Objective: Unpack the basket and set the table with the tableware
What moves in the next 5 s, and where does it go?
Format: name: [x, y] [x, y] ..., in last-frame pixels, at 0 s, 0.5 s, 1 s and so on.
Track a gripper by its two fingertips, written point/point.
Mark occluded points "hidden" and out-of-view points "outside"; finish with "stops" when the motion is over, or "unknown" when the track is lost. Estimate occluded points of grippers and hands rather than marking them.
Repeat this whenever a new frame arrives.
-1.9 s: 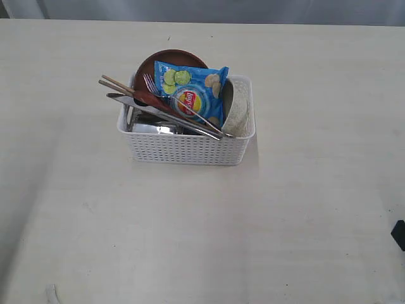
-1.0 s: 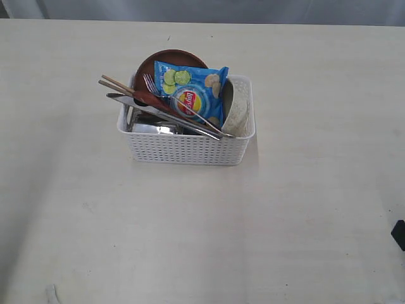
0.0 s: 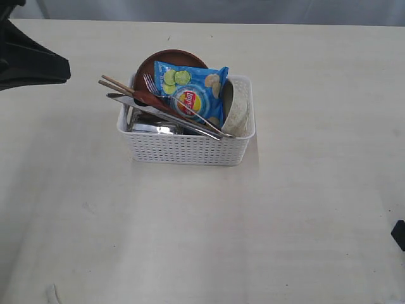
robot's left gripper: [66, 68]/[66, 68] [103, 148]/[103, 148] [122, 114]/[122, 114] [151, 105]/[152, 105] [157, 94]/[157, 94] [219, 129]/[219, 128] [205, 121]/[205, 121] [196, 130]/[196, 130] [191, 142]/[191, 142] [169, 124]/[169, 124] [189, 132]/[189, 132]

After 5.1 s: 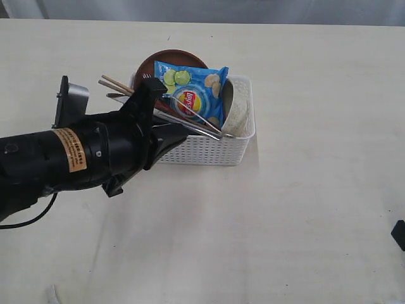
silver table knife: [163, 115] [163, 115] [163, 115] [163, 115] [163, 115] [163, 115] [163, 115] [163, 115] [164, 115] [162, 111] [153, 97]
silver fork: [185, 107] [185, 107] [185, 107] [185, 107] [185, 107] [185, 107] [185, 107] [185, 107] [185, 107] [187, 109] [193, 116]
robot's left gripper: [186, 132]/[186, 132] [174, 127]/[174, 127] [167, 122]/[167, 122] [171, 129]/[171, 129] [171, 126]/[174, 124] [163, 118]/[180, 97] [160, 122]/[177, 102] [163, 123]/[180, 104] [162, 124]/[178, 104] [165, 122]/[174, 110] [169, 115]/[171, 113]

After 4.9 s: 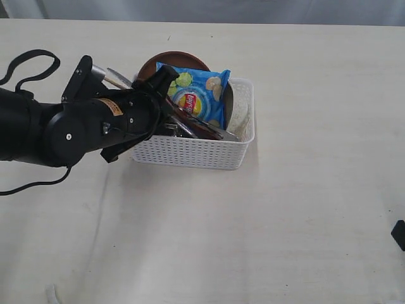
silver table knife: [154, 103] [150, 74] [102, 46] [57, 93] [63, 158] [76, 174] [87, 177] [88, 180] stops
robot's left gripper: [168, 117]/[170, 114] [169, 97]/[171, 94] [109, 42]/[112, 39] [47, 95]/[51, 93] [60, 169]/[64, 169] [90, 183]/[93, 182] [91, 181]/[94, 181] [89, 181]/[97, 180] [83, 183]/[103, 180] [72, 101]/[72, 101] outside

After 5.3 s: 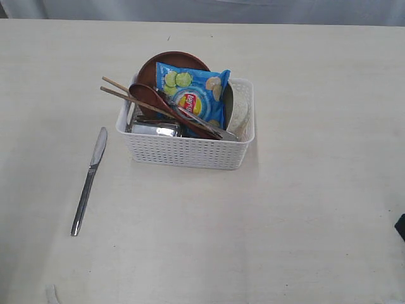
silver fork: [195, 117] [195, 117] [195, 117] [195, 117] [195, 117] [195, 117] [195, 117] [189, 108] [163, 108] [147, 129] [144, 182]
robot's right gripper: outside outside outside [256, 138]/[256, 138] [189, 82]/[192, 81] [186, 112]/[203, 96] [187, 127]/[202, 112] [195, 114]/[196, 113] [196, 85]/[197, 84] [109, 167]/[111, 166] [106, 195]/[107, 195]

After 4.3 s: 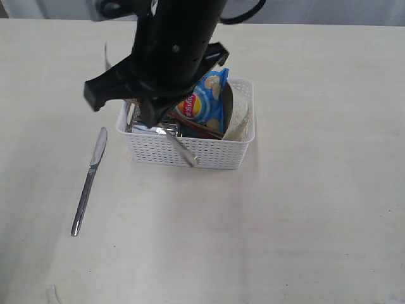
silver fork: [147, 108] [145, 161] [143, 213] [182, 197] [210, 174] [151, 191] [114, 187] [106, 180] [107, 181] stops
white plastic basket: [187, 125] [187, 125] [187, 125] [190, 113] [194, 101] [194, 97] stops
robot's right gripper: [145, 122]/[146, 122] [105, 192]/[106, 192] [128, 228]/[129, 227] [211, 222]/[212, 222] [218, 173]/[219, 173] [136, 206]/[137, 206] [99, 198]/[100, 198] [125, 178]/[126, 178] [113, 185]/[114, 185] [111, 191]/[112, 191] [93, 187]/[116, 185]

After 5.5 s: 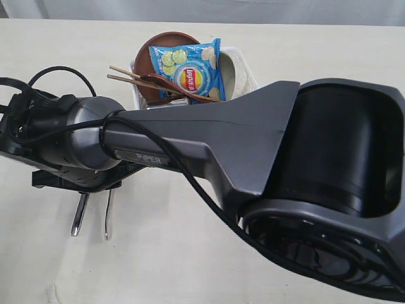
silver fork: [112, 181] [117, 179] [123, 178] [123, 179] [114, 184] stops
robot's left gripper: outside outside outside outside outside/[0, 132] outside/[0, 132] [0, 133]/[1, 133] [0, 133]/[1, 133] outside/[0, 131] outside outside
robot's right gripper: [107, 183]/[117, 182] [106, 184]/[118, 181] [110, 189]/[114, 188] [123, 183]/[125, 183] [111, 190]/[114, 190] [99, 192]/[122, 185] [102, 198]/[123, 190] [92, 221]/[115, 211] [100, 233]/[124, 224] [93, 232]/[117, 224] [107, 232]/[110, 231]

